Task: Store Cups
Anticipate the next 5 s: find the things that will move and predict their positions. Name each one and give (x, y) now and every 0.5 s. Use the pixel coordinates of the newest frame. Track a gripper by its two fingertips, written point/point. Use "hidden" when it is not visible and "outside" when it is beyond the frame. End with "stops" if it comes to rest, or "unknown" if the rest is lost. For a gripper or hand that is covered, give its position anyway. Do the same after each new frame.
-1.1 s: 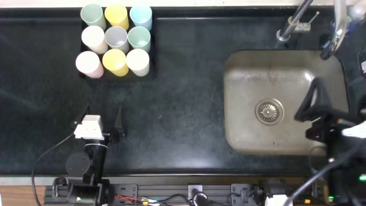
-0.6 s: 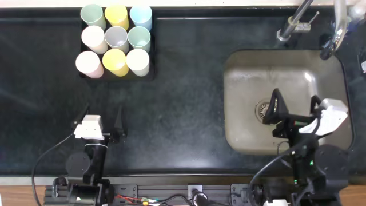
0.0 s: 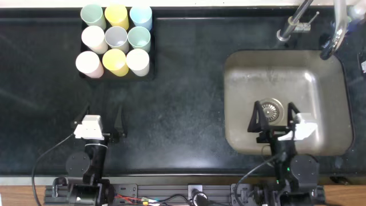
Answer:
robot's right gripper: (258, 103)/(290, 104) (252, 105)/(281, 105) (249, 105)/(279, 104) stops

